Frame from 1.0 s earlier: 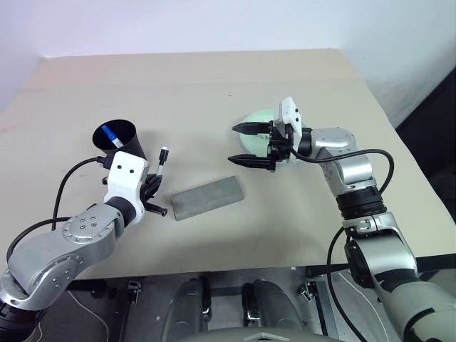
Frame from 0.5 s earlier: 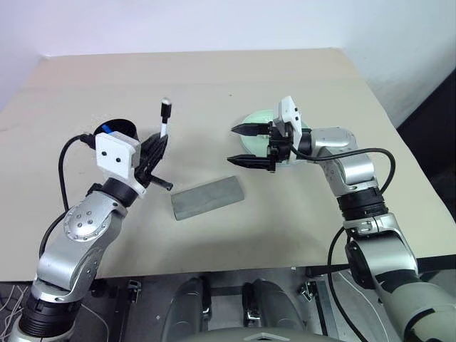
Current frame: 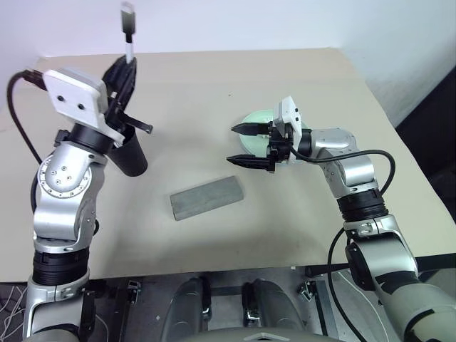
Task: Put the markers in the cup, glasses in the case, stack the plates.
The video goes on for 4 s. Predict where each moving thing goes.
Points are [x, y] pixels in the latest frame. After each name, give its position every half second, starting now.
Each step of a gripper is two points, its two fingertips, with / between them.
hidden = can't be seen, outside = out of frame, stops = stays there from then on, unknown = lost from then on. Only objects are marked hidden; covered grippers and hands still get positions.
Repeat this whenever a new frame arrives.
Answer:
white marker with black cap: [130, 52] [93, 65] [94, 81] [97, 97] [99, 108] [106, 118] [128, 151] [130, 150] [132, 150]
left gripper: [125, 55]/[135, 58] [90, 70]/[100, 71] [91, 86]/[100, 87] [94, 100]/[103, 101] [96, 111]/[105, 112] [96, 115]/[107, 117] [87, 113]/[118, 119] [97, 128]/[129, 141] [105, 141]/[137, 158]

